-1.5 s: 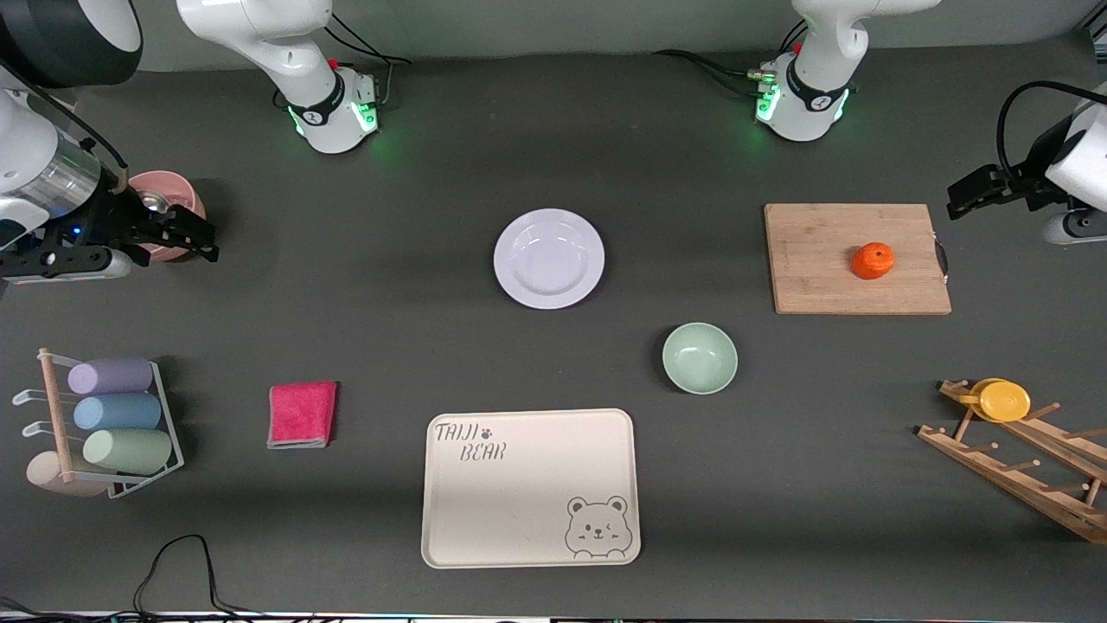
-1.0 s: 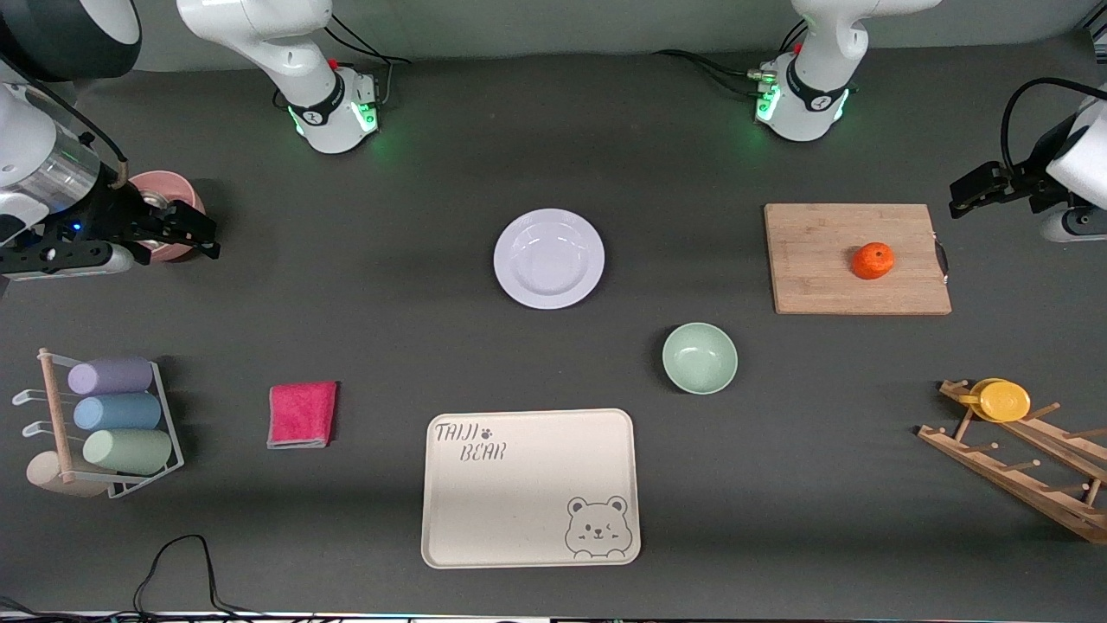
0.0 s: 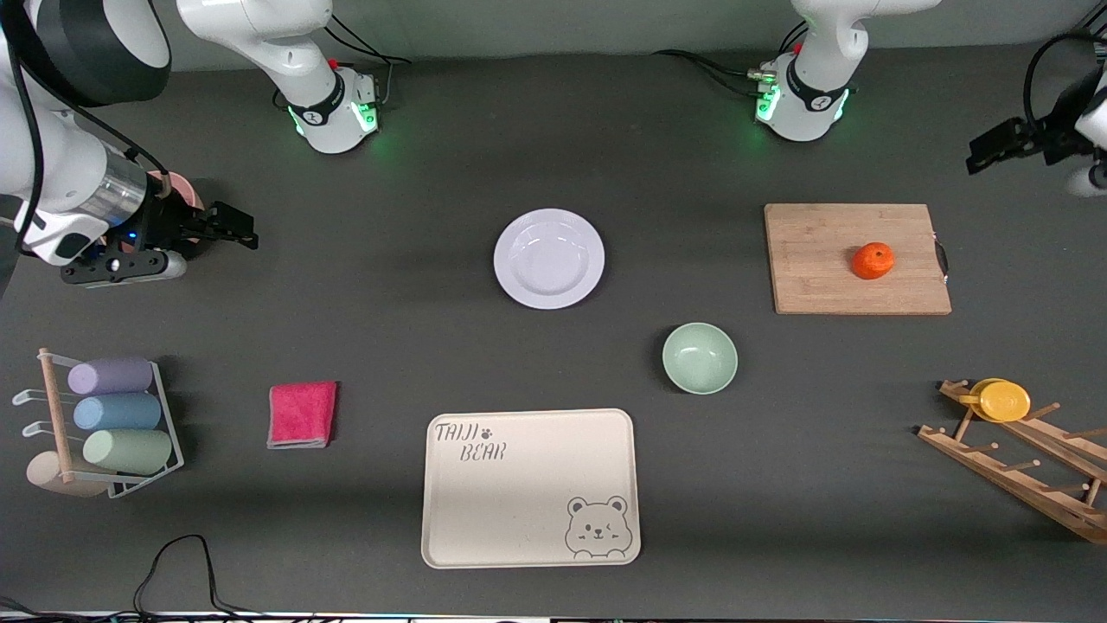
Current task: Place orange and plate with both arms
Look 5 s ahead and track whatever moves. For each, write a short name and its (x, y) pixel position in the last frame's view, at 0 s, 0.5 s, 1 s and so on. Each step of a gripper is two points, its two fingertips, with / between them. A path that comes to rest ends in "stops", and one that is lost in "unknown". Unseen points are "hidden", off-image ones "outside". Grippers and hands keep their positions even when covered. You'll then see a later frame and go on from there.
orange: (874, 261) (874, 261) (874, 261) (874, 261) (874, 261) (874, 261) (875, 260) (919, 230) (944, 206) (883, 210) (699, 252)
robot's left gripper: (972, 169)/(1044, 160) (969, 122)/(1036, 114) (939, 170)/(998, 162) (890, 225)/(940, 219) (865, 256)/(911, 251) (857, 260)/(902, 254) (858, 262)/(890, 258) (875, 254)/(911, 251) (945, 188)/(992, 185) (858, 199)/(904, 195) (665, 252)/(702, 240)
robot's right gripper: (197, 252)/(254, 244) (238, 242)/(289, 233) (293, 229)/(338, 218) (330, 234)/(368, 226) (384, 239)/(419, 232) (402, 253)/(433, 246) (420, 270)/(446, 262) (438, 278)/(461, 268) (457, 279)/(476, 270) (470, 276)/(488, 266) (471, 276)/(489, 266)

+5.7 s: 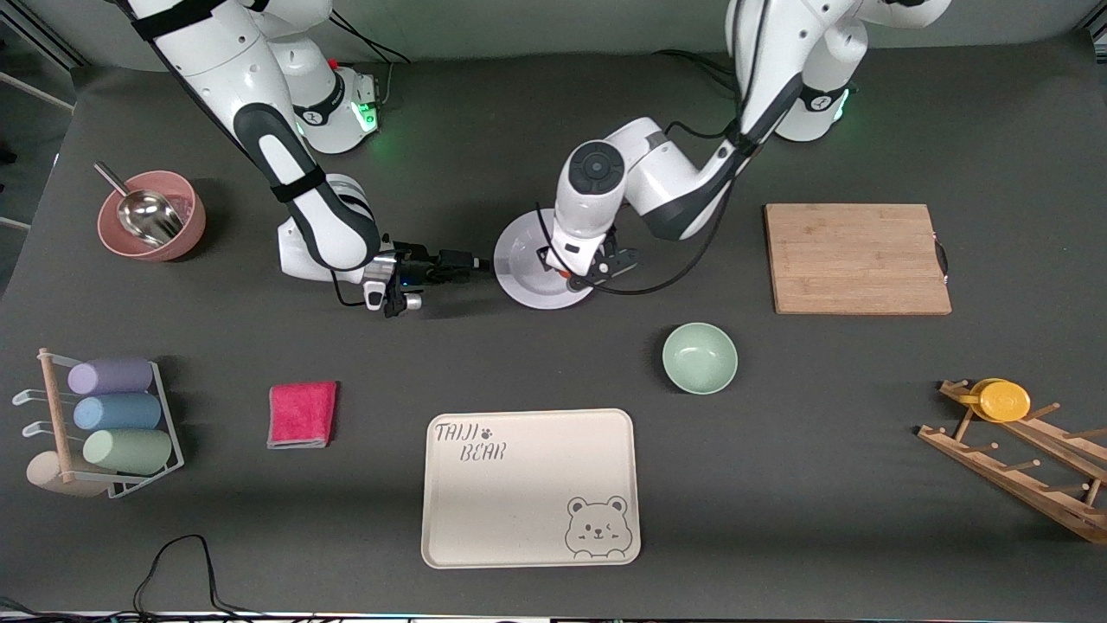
orange: (564, 267) hidden (552, 273) (557, 270) (557, 270) (558, 272) (563, 283) (571, 305) (575, 332) (561, 387) (539, 452)
pale lavender plate: (548, 258) (548, 258) (548, 258) (548, 258) (548, 258) (550, 258) (557, 267) (565, 288) (570, 314) (556, 364) (533, 430)
robot's left gripper: (554, 266)/(584, 252) (541, 266)/(569, 253) (537, 274)/(575, 255) (595, 290)/(639, 268) (742, 302)/(796, 284) (868, 284)/(932, 276) (908, 264)/(974, 260) (909, 257)/(978, 253) stops
robot's right gripper: (472, 275)/(490, 266) (475, 274)/(494, 264) (486, 271)/(505, 262) (494, 270)/(513, 261) (500, 268)/(518, 259) (513, 263)/(518, 260) (518, 268)/(520, 267) (526, 282)/(528, 281) (529, 311)/(531, 310) (504, 365)/(506, 365) (482, 425)/(484, 425)

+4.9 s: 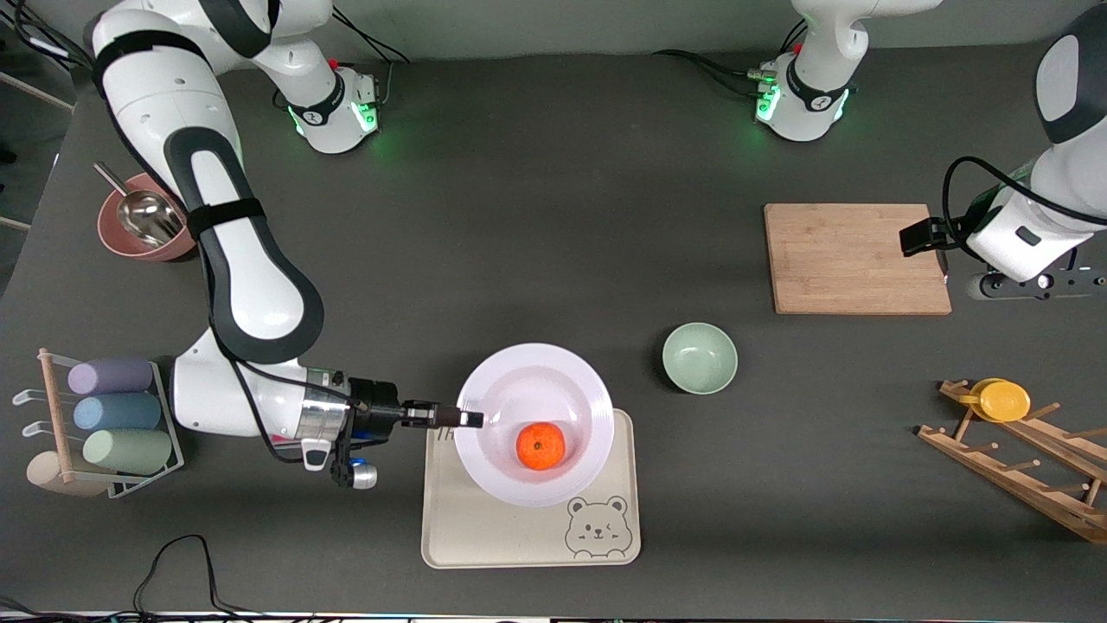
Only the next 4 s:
orange: (540, 447) (534, 486) (533, 497) stops
pale lavender plate: (534, 424) (528, 465) (527, 480) (528, 484) stops
robot's left gripper: (908, 250)/(976, 246) (912, 251)/(980, 246) (913, 251)/(981, 247) (913, 252)/(981, 247) (917, 249)/(986, 245) (924, 245)/(998, 237) (929, 240)/(1005, 233) (937, 235)/(1014, 227) (940, 233)/(1018, 225)
robot's right gripper: (482, 420)/(484, 420) (479, 465)/(481, 465) (483, 475)/(486, 475) (483, 479)/(487, 479) (463, 486)/(491, 477) (443, 477)/(479, 463) (314, 458)/(363, 442) (180, 360)/(240, 351) (104, 227)/(170, 220)

